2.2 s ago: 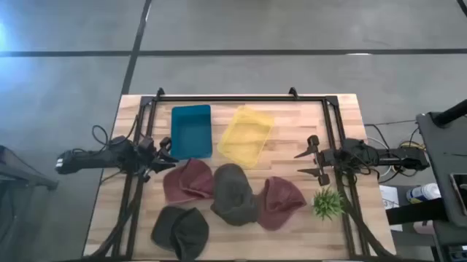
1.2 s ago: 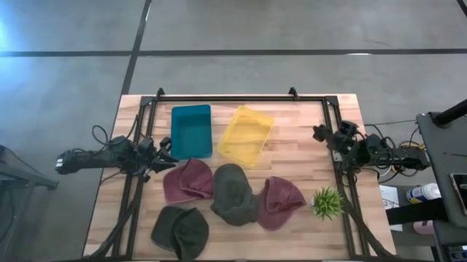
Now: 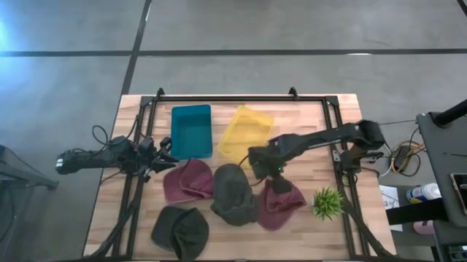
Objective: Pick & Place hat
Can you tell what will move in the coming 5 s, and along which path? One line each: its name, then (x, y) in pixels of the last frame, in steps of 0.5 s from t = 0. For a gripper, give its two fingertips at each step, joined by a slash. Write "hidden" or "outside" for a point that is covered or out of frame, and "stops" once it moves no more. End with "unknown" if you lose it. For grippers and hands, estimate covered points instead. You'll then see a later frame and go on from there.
maroon cap: (280, 202) (280, 203) (279, 204) (268, 175) (256, 146) (247, 123) (249, 125) (250, 127) (252, 128) (250, 130) (249, 131)
dark grey cap: (234, 196) (235, 196) (236, 196) (239, 192) (241, 187) (243, 182) (242, 180) (241, 178) (240, 178) (237, 179) (236, 180)
robot's right gripper: (270, 187)/(266, 178) (265, 199)/(261, 191) (267, 193)/(266, 193) (273, 145)/(273, 145) (251, 122)/(251, 122) (243, 124)/(243, 124) (241, 124)/(241, 123) (264, 135)/(261, 130) (261, 142)/(258, 137) (252, 163)/(251, 157) (253, 134)/(256, 128)

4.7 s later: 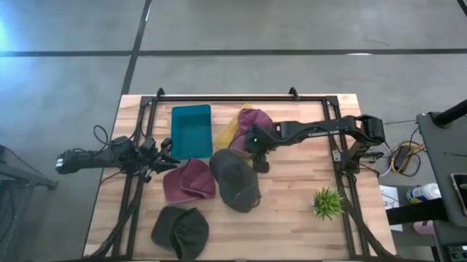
robot's left gripper: (181, 164)/(179, 167) (181, 164)/(179, 167) (181, 164)/(179, 167) (181, 164)/(179, 167) (176, 141)/(174, 142) (183, 140)/(182, 140) (194, 175)/(194, 176) (203, 192)/(204, 197) (203, 193)/(202, 203) (186, 193)/(186, 202) (178, 188)/(180, 197)
robot's right gripper: (249, 158)/(249, 152) (254, 136)/(256, 131) (247, 144)/(248, 138) (253, 144)/(254, 138) (254, 176)/(255, 170) (260, 190)/(261, 183) (267, 195)/(268, 188) stops

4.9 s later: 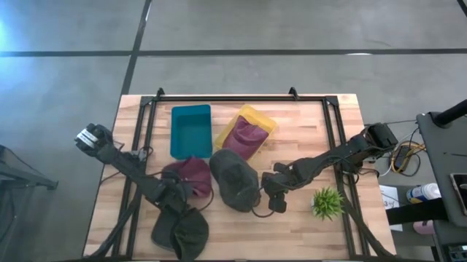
maroon cap: (188, 178) (193, 182) (203, 181) (217, 176) (224, 178) (225, 178) (225, 179) (228, 177) (232, 170) (238, 156) (243, 141)
robot's left gripper: (180, 188)/(181, 196) (183, 196)/(183, 197) (196, 192)/(196, 192) (203, 191)/(203, 191) (207, 196)/(207, 196) (207, 195)/(207, 195) (208, 194)/(208, 194) (210, 190)/(210, 190) (216, 186)/(216, 187) (220, 182)/(220, 190) (211, 201)/(211, 208)
robot's right gripper: (270, 196)/(271, 190) (269, 196)/(270, 190) (262, 185)/(263, 179) (266, 153)/(266, 146) (256, 164)/(255, 154) (249, 171)/(246, 155) (239, 180)/(235, 166) (240, 175)/(239, 171) (245, 183)/(244, 183) (242, 177)/(242, 176) (243, 140)/(243, 139)

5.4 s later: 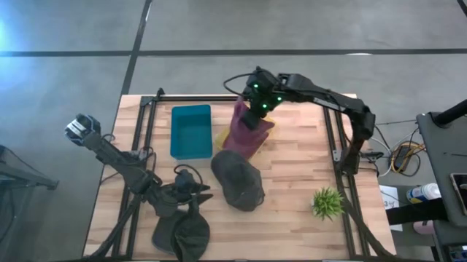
robot's left gripper: (210, 189)/(213, 195) (209, 186)/(212, 192) (209, 185)/(212, 191) (209, 184)/(212, 190) (209, 184)/(212, 190) (210, 181)/(213, 187) (210, 181)/(214, 187) (212, 178)/(215, 184) stops
robot's right gripper: (243, 122)/(244, 121) (237, 129)/(237, 129) (236, 133)/(236, 133) (240, 137)/(240, 137) (243, 129)/(245, 128) (246, 126)/(250, 121) (252, 124)/(255, 114) (275, 132)/(277, 122) (267, 132)/(269, 123) (272, 134)/(275, 125) (276, 124)/(280, 115)

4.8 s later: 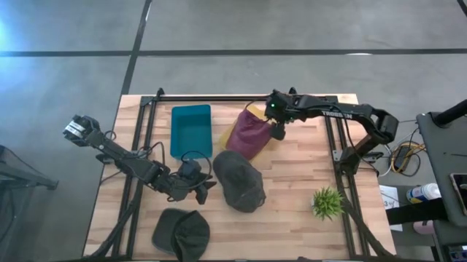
maroon cap: (249, 135) (249, 135) (250, 133) (254, 129) (256, 130) (257, 131) stops
dark grey cap: (240, 181) (240, 181) (242, 179) (247, 176) (255, 177) (262, 178) (269, 179) (269, 179) (270, 181) (275, 188) (276, 191)
yellow plastic bin: (250, 134) (250, 134) (251, 132) (254, 128) (256, 129) (259, 131) stops
robot's left gripper: (213, 177)/(216, 182) (212, 179)/(216, 185) (212, 179)/(216, 185) (214, 174)/(218, 179) (215, 173)/(219, 178) (215, 173)/(219, 178) (218, 171)/(222, 176) (227, 164)/(230, 168) (236, 171)/(239, 175) (242, 169)/(245, 173) (246, 177)/(249, 181)
robot's right gripper: (273, 125)/(276, 116) (278, 124)/(283, 117) (275, 125)/(278, 120) (275, 112)/(275, 112) (272, 109)/(272, 108) (271, 102)/(270, 94) (271, 106)/(275, 97) (276, 154)/(280, 146) (273, 179)/(279, 173) (276, 187)/(281, 180) (275, 191)/(279, 183)

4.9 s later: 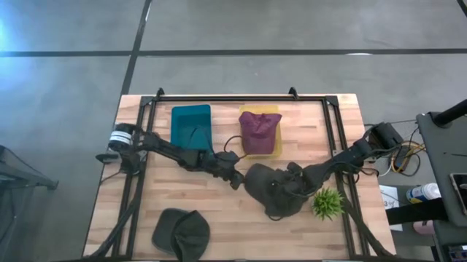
dark grey cap: (275, 190) (277, 193) (277, 193) (278, 193) (273, 188) (253, 184) (229, 191) (233, 181) (239, 179) (233, 194) (228, 206)
robot's left gripper: (244, 177)/(247, 181) (243, 177)/(246, 181) (254, 177)/(257, 181) (268, 184)/(268, 185) (258, 178)/(258, 178) (238, 187)/(238, 187) (215, 201)/(215, 201) (219, 202)/(219, 202) (223, 203)/(223, 203) (210, 226)/(210, 226) (216, 214)/(216, 214)
robot's right gripper: (275, 190)/(279, 182) (276, 194)/(279, 185) (276, 192)/(278, 183) (274, 192)/(276, 184) (279, 187)/(281, 178) (295, 161)/(298, 151) (288, 176)/(292, 167) (268, 191)/(272, 182) (282, 174)/(288, 167) (264, 195)/(269, 190) (237, 205)/(238, 198)

